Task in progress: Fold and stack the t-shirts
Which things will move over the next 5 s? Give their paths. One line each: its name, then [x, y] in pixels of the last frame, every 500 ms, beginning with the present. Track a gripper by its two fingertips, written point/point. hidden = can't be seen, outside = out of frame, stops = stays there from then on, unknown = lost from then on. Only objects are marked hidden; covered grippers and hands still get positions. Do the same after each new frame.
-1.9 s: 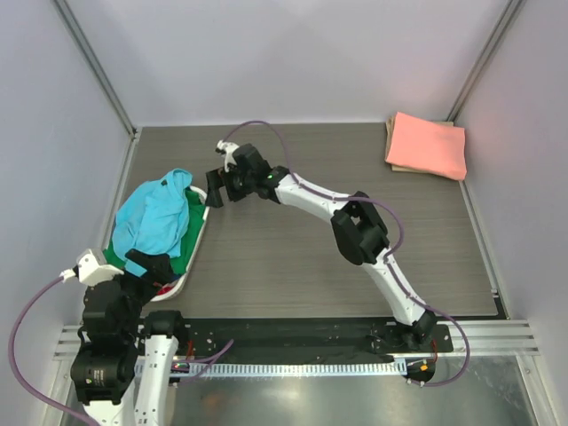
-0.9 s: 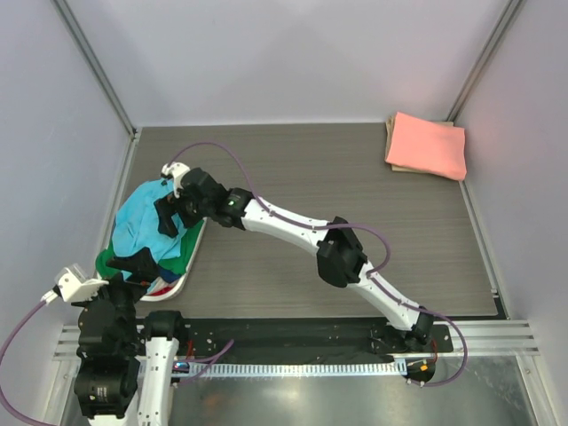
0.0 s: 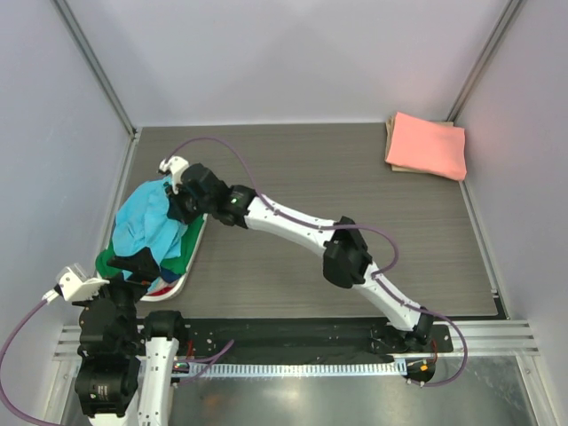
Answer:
turquoise t-shirt: [152, 221] [245, 158] [279, 166] [293, 170] [293, 170] [293, 170] [293, 170] [298, 181] [300, 185] [302, 189] [298, 203]
white laundry basket with clothes: [157, 241] [157, 241] [157, 241] [154, 241] [137, 241] [114, 241] stops
robot's left gripper: [122, 269]/[146, 246] [121, 270]/[145, 246] [141, 251]/[166, 228] [199, 238]/[225, 222] [194, 234]/[217, 214] [177, 236]/[200, 216] [178, 234]/[202, 216] [180, 231]/[202, 211] [227, 198]/[246, 183] [241, 188]/[241, 188] [228, 255]/[248, 241]
robot's right gripper: [170, 212]/[171, 212] [308, 150]/[337, 145] [333, 213]/[362, 213] [324, 219]/[350, 219] [323, 222]/[349, 222] [314, 212]/[337, 211] [313, 214]/[324, 213] [352, 237]/[352, 237] [366, 228]/[366, 229] [373, 221]/[374, 221] [381, 213]/[381, 213]

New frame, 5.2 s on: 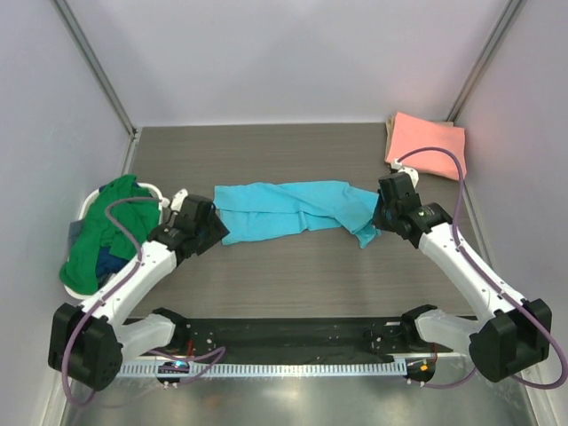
turquoise t-shirt: [296, 210] [296, 210] [296, 210] [296, 210] [294, 209] [311, 220] [335, 239] [311, 243] [302, 240] [303, 236] [300, 221]
robot's left gripper: [211, 242]/[225, 230] [205, 222]/[214, 214] [211, 211]/[218, 205] [214, 205]/[215, 203] [212, 195]/[212, 195] [174, 158]/[174, 158] [116, 171]/[116, 171] [188, 153]/[189, 153] [204, 181]/[220, 169] [208, 215]/[224, 203] [213, 200]/[227, 188]
robot's right gripper: [378, 219]/[378, 220] [374, 219]/[374, 219] [371, 218]/[372, 218] [370, 218]/[371, 218] [373, 215]/[373, 215] [428, 173]/[429, 173] [558, 184]/[558, 184] [383, 101]/[383, 101] [346, 158]/[372, 159] [338, 179]/[361, 183] [332, 173]/[354, 176]

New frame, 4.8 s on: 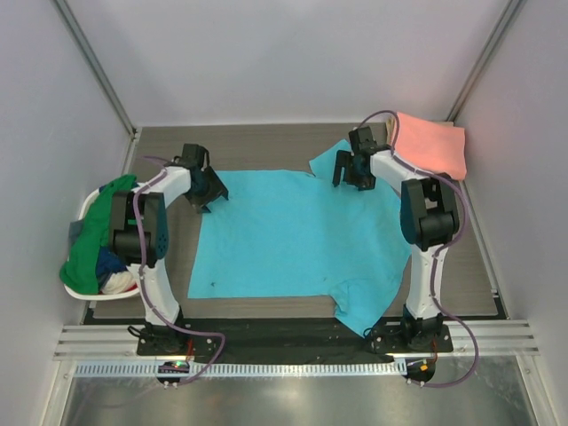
turquoise t-shirt: [303, 236] [297, 203] [295, 200] [295, 199] [295, 199] [295, 199] [295, 199] [294, 200] [294, 201] [293, 201] [294, 194]
robot's left gripper: [211, 210]/[226, 199] [209, 181]/[221, 168] [192, 178]/[208, 165] [188, 259]/[201, 249] [187, 258]/[198, 248] [191, 245]/[191, 245] [192, 245]/[192, 245] [193, 246]/[193, 246] [190, 246]/[190, 246] [188, 231]/[188, 230] [189, 214]/[189, 214]
robot's right gripper: [336, 185]/[358, 189] [325, 149]/[346, 153] [327, 139]/[349, 144] [340, 220]/[363, 227] [345, 234]/[366, 241] [358, 254]/[380, 268] [350, 278]/[364, 285] [356, 282]/[357, 283] [373, 269]/[373, 269] [369, 229]/[369, 229] [370, 183]/[370, 183]

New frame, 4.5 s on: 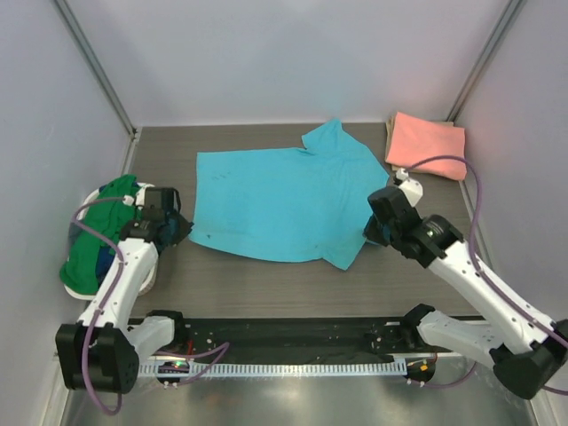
turquoise t-shirt: [293, 201] [294, 194] [294, 188] [295, 185] [295, 184] [295, 184] [295, 184] [294, 184] [296, 200] [299, 217] [301, 222]
robot's left gripper: [188, 230]/[188, 230] [189, 214]/[189, 214] [188, 209]/[188, 209] [191, 205]/[191, 204] [192, 198]/[198, 193] [181, 216]/[199, 200] [189, 236]/[205, 220] [198, 222]/[200, 219] [187, 208]/[187, 208] [189, 252]/[189, 251] [179, 254]/[193, 236]
robot's right gripper: [369, 229]/[369, 229] [370, 183]/[370, 183] [366, 165]/[366, 165] [363, 159]/[363, 159] [359, 151]/[369, 155] [378, 184]/[398, 194] [372, 216]/[386, 228] [380, 216]/[380, 217] [397, 195]/[397, 195] [400, 248]/[400, 249] [399, 233]/[414, 253]

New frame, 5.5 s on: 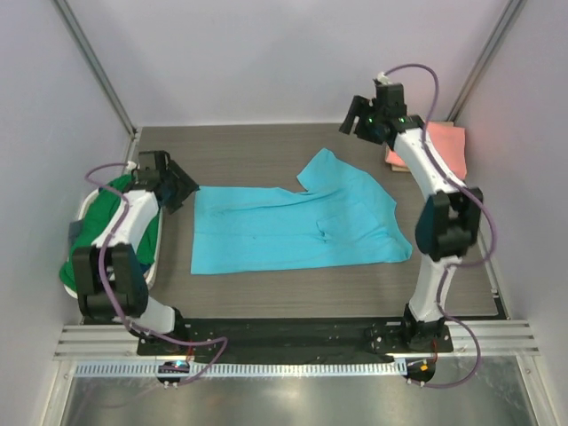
robot's left gripper: [183, 203]/[197, 188] [191, 199]/[204, 186] [195, 205]/[207, 191] [201, 197]/[212, 185] [197, 197]/[209, 184] [195, 196]/[207, 183] [193, 190]/[205, 178] stops
robot's right gripper: [341, 130]/[362, 136] [322, 137]/[342, 141] [307, 149]/[321, 150] [315, 153]/[334, 154] [324, 150]/[345, 152] [324, 137]/[342, 139] [325, 150]/[331, 151] [326, 151]/[327, 151] [326, 145]/[342, 147] [327, 143]/[339, 145] [327, 151]/[340, 154]

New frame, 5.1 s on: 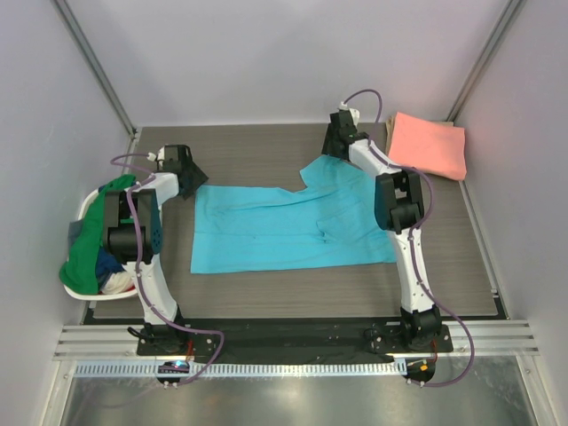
turquoise t-shirt: [301, 222] [301, 222] [301, 222] [301, 222] [301, 222] [301, 225] [301, 232] [300, 238] [300, 237] [294, 234] [279, 224]
robot's left gripper: [194, 191]/[205, 181] [195, 191]/[205, 182] [197, 189]/[204, 183] [203, 184]/[203, 184] [201, 184]/[201, 184] [195, 190]/[195, 190] [188, 205]/[188, 205] [186, 218]/[187, 218] [179, 232]/[191, 220] [206, 231]/[219, 223] [226, 252]/[238, 245]
robot's right gripper: [327, 152]/[339, 154] [330, 153]/[331, 153] [330, 153]/[331, 153] [330, 153]/[330, 153] [331, 154]/[332, 154] [344, 164]/[344, 164] [366, 179]/[367, 180] [378, 207]/[379, 208] [374, 226]/[396, 238] [352, 229]/[372, 242] [317, 168]/[334, 177]

